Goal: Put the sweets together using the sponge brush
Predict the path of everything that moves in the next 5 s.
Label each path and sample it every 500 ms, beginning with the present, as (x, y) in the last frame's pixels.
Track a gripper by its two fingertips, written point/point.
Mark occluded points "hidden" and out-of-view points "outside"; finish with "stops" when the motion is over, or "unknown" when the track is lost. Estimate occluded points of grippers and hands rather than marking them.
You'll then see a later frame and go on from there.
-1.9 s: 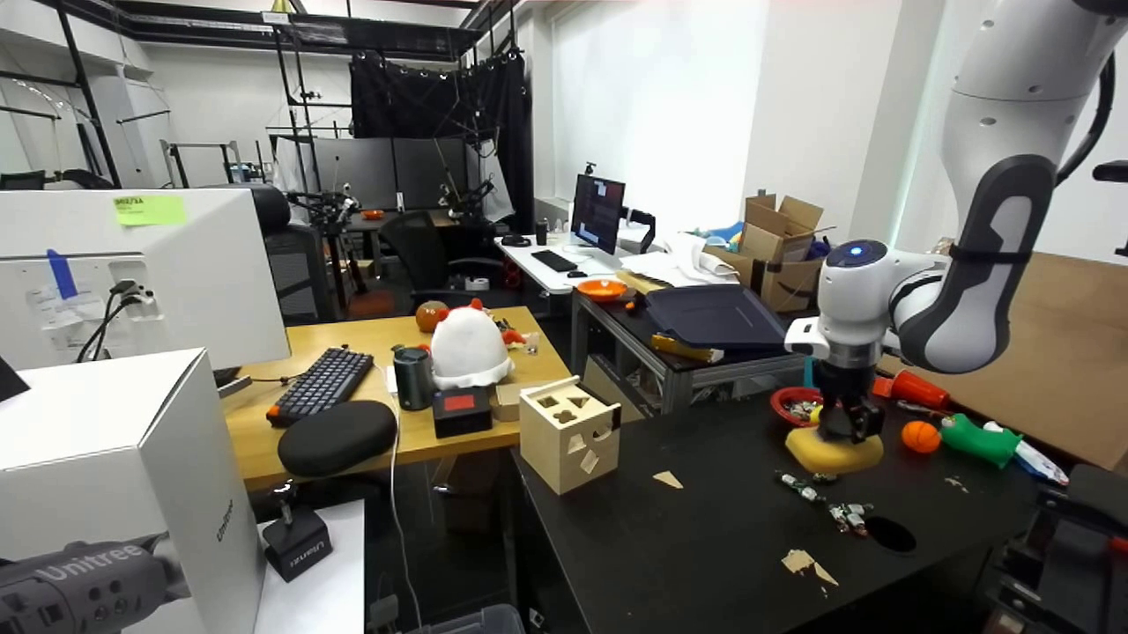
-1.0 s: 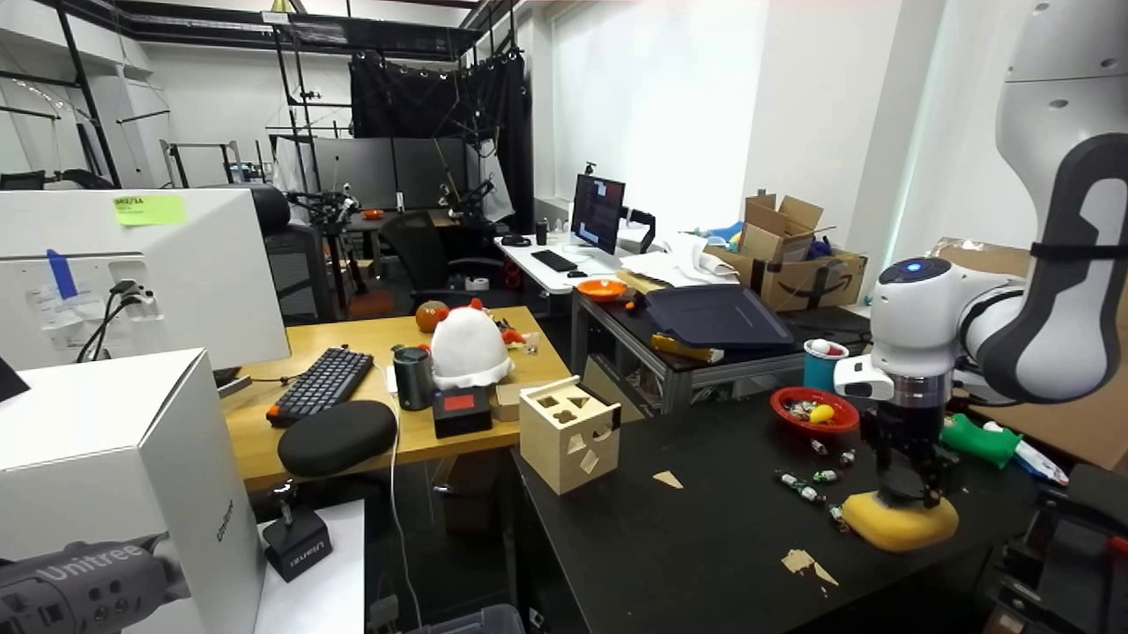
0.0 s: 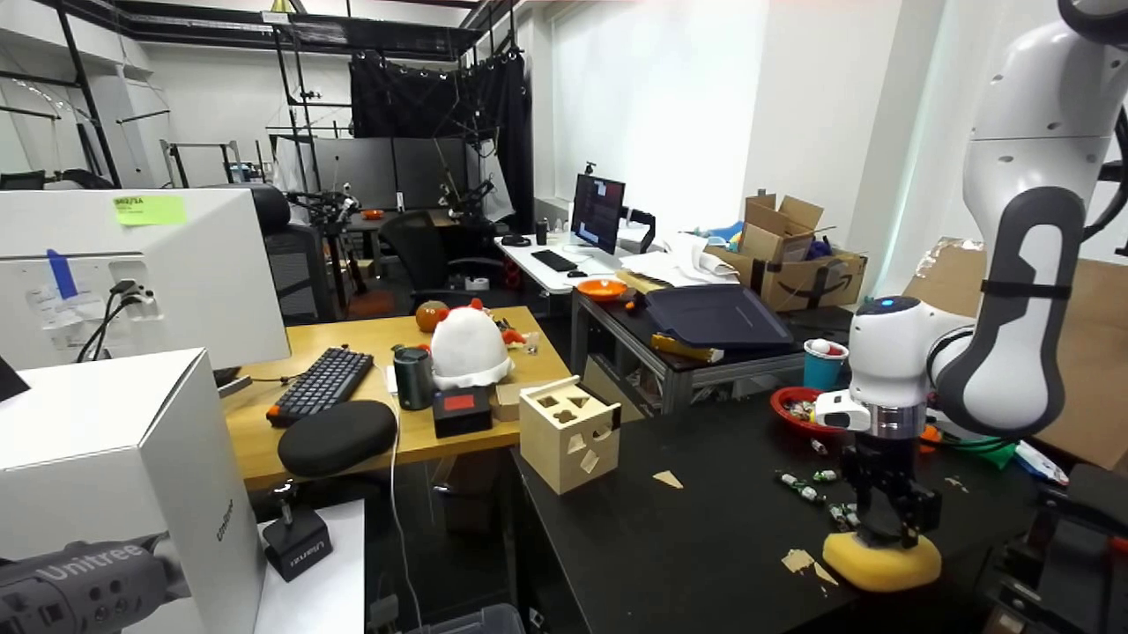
yellow sponge brush: (881, 555) (873, 542) (859, 525) (839, 504) (800, 465) (804, 450) (841, 426) (871, 415) (871, 424) (878, 442) (904, 456)
green wrapped sweet: (809, 493) (809, 493) (806, 491) (804, 490) hidden hidden (779, 454) stops
green wrapped sweet: (825, 475) (825, 475) (824, 475) (823, 475) hidden hidden (793, 444) stops
green wrapped sweet: (839, 514) (837, 513) hidden hidden hidden hidden (781, 470) stops
green wrapped sweet: (855, 518) hidden hidden hidden hidden hidden (802, 463) stops
gripper: (863, 513)/(904, 542) (856, 504)/(893, 532) (836, 479)/(869, 505) (830, 475)/(864, 501) (790, 430)/(817, 454) (790, 422)/(815, 446) (827, 394)/(853, 419) (867, 379)/(898, 404) (858, 392)/(894, 414) (854, 410)/(894, 428) (882, 426)/(925, 441)

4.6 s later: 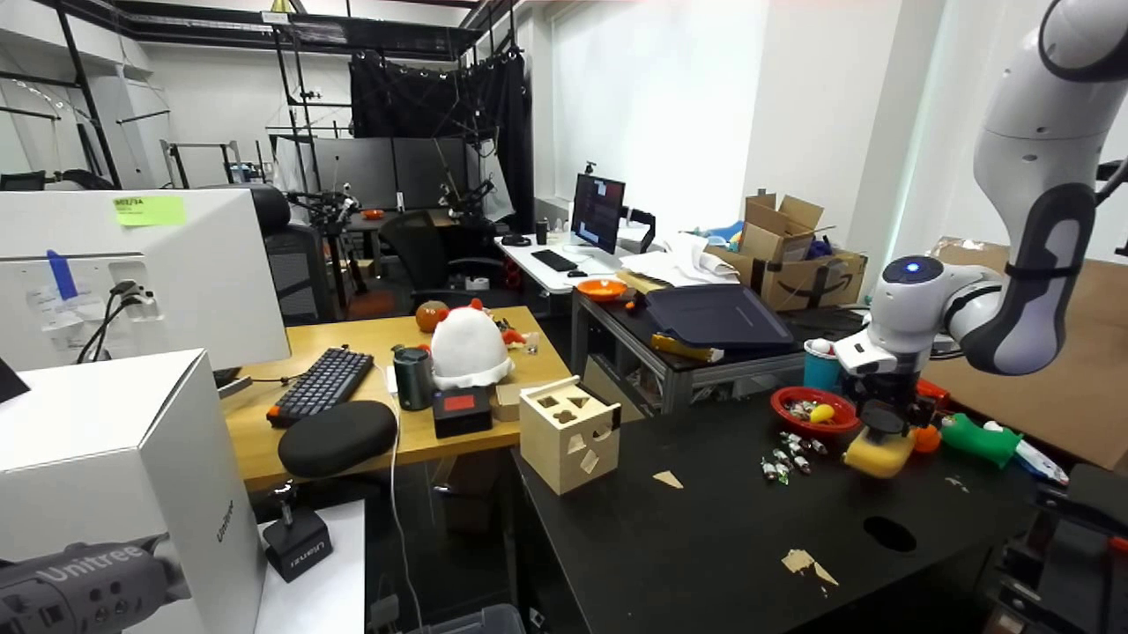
yellow sponge brush: (880, 446) (906, 458) (879, 463) (836, 460) (817, 458) (801, 458) (811, 442) (864, 432) (894, 453) (854, 456) (812, 454)
green wrapped sweet: (779, 454) (779, 454) (779, 454) (779, 454) (772, 454) (755, 454) stops
green wrapped sweet: (793, 444) (793, 444) (792, 444) (787, 444) (775, 444) (761, 444) stops
green wrapped sweet: (802, 463) (802, 463) (802, 463) (799, 463) (786, 463) (771, 465) stops
brown wrapped sweet: (818, 446) (818, 446) (816, 445) (803, 442) (787, 437) (778, 437) (779, 437) (779, 437) (779, 437) (779, 437) hidden
brown wrapped sweet: hidden (848, 456) (843, 456) (808, 453) (789, 453) (771, 453) (770, 454) (770, 454) (770, 454) (770, 454) hidden
gripper: (859, 415)/(900, 431) (884, 428)/(926, 443) (853, 431)/(894, 445) (811, 430)/(851, 441) (796, 430)/(834, 441) (780, 429)/(818, 441) (791, 412)/(829, 426) (842, 396)/(883, 414) (878, 415)/(917, 438) (849, 422)/(877, 445) (805, 418)/(829, 438)

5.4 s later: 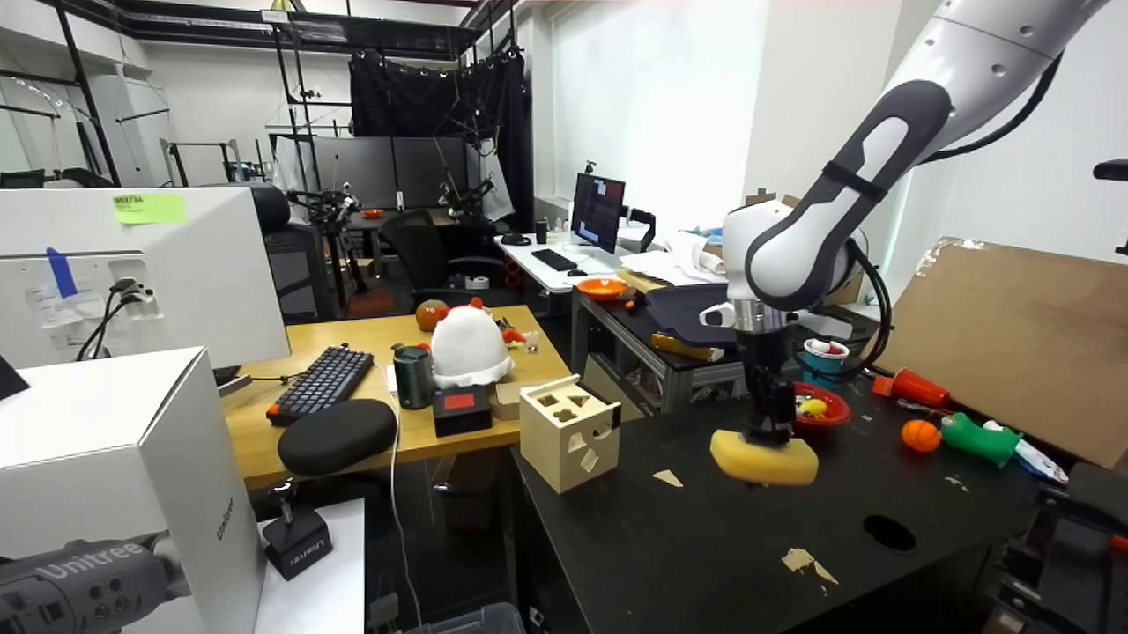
yellow sponge brush: (763, 454) (748, 482) (742, 492) (744, 485) (754, 475) (765, 468) (769, 465) (770, 465) (766, 468) (756, 476) (725, 492)
gripper: (762, 422)/(779, 442) (750, 450)/(756, 469) (744, 465)/(743, 480) (757, 461)/(748, 470) (768, 453)/(757, 461) (777, 447)/(763, 457) (787, 440)/(772, 452) (780, 438)/(771, 454) (771, 438)/(777, 460) (762, 438)/(779, 463) (723, 452)/(743, 481)

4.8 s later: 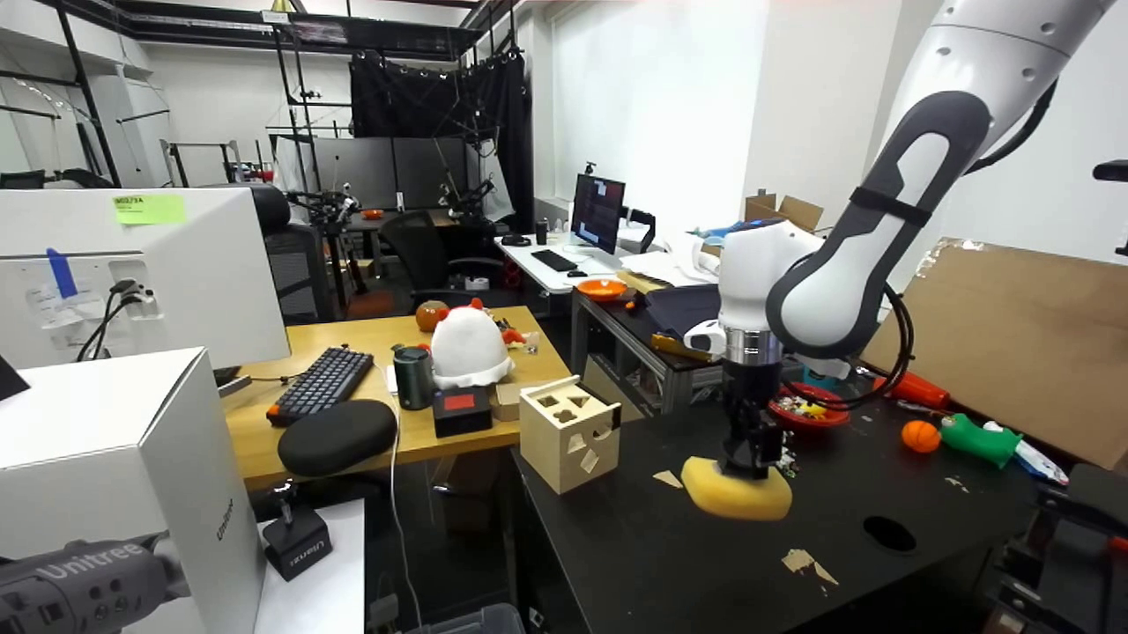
yellow sponge brush: (737, 486) (706, 502) (683, 531) (665, 550) (649, 556) (648, 558) (647, 529) (647, 519) stops
gripper: (736, 447)/(757, 475) (705, 459)/(724, 489) (679, 487)/(694, 519) (665, 507)/(671, 540) (648, 513)/(652, 547) (650, 509)/(656, 550) (673, 468)/(679, 504) (710, 424)/(718, 454) (708, 410)/(715, 439) (685, 435)/(693, 467) (662, 465)/(669, 498)

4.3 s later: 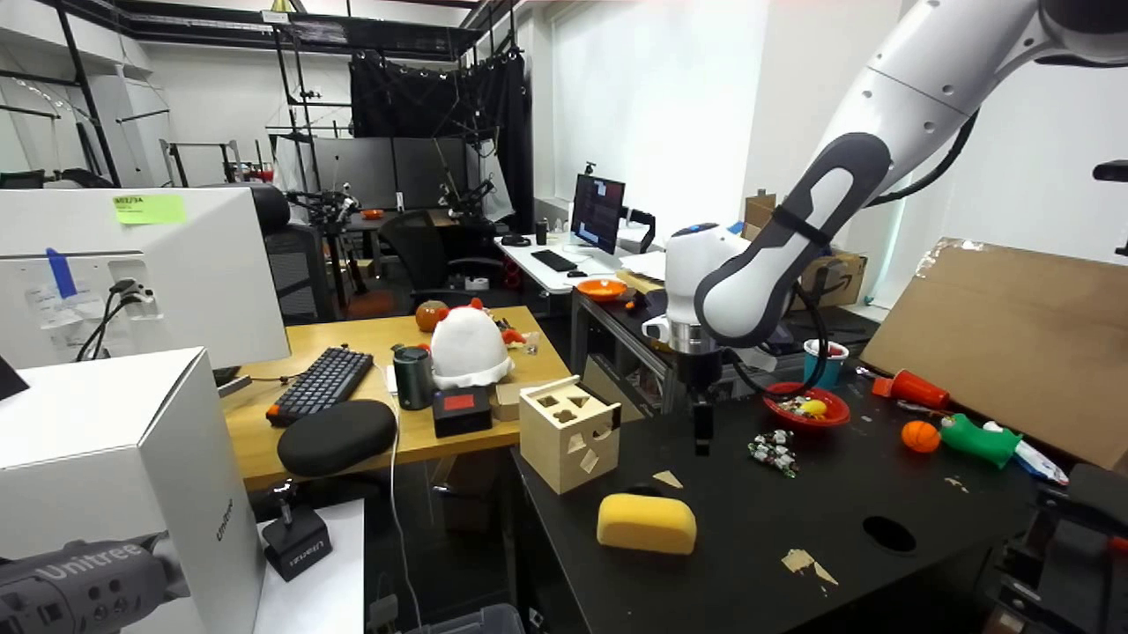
gripper: (694, 421)/(701, 452) (669, 458)/(676, 491) (661, 479)/(667, 513) (665, 499)/(673, 532) (663, 505)/(672, 537) (658, 501)/(667, 532) (654, 473)/(659, 503) (657, 461)/(657, 493) (650, 468)/(646, 503) (650, 470)/(645, 507) (657, 478)/(648, 514)

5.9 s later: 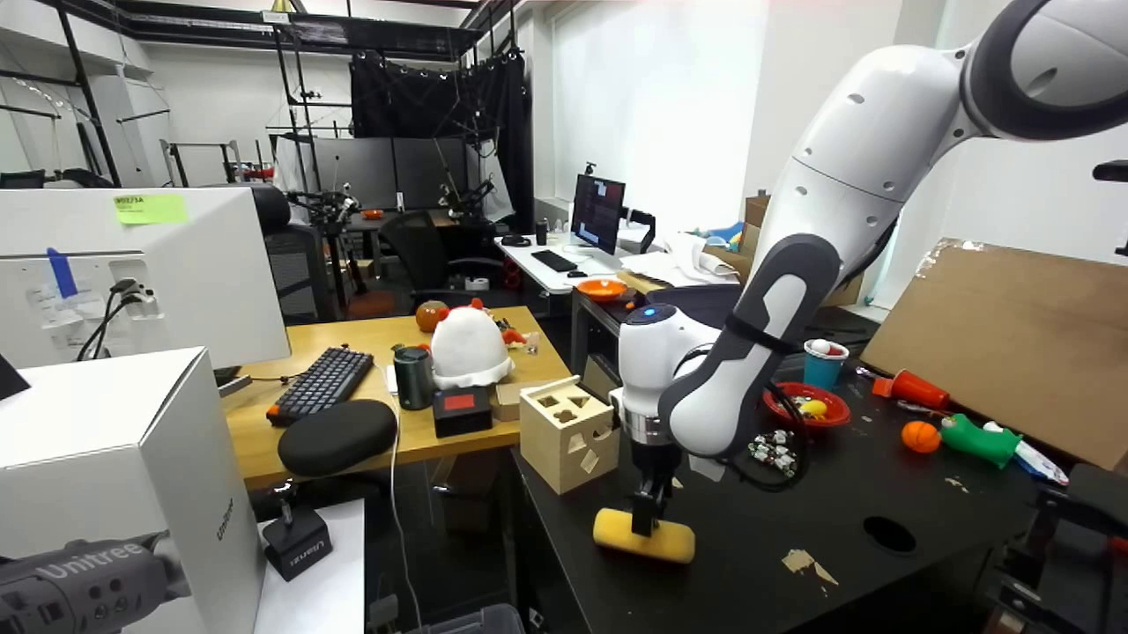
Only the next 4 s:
gripper: (662, 495)/(650, 536) (665, 505)/(652, 548) (672, 508)/(658, 555) (683, 525)/(674, 577) (700, 478)/(689, 524) (734, 417)/(727, 459) (769, 365)/(769, 399) (806, 331)/(808, 354) (818, 310)/(806, 327)

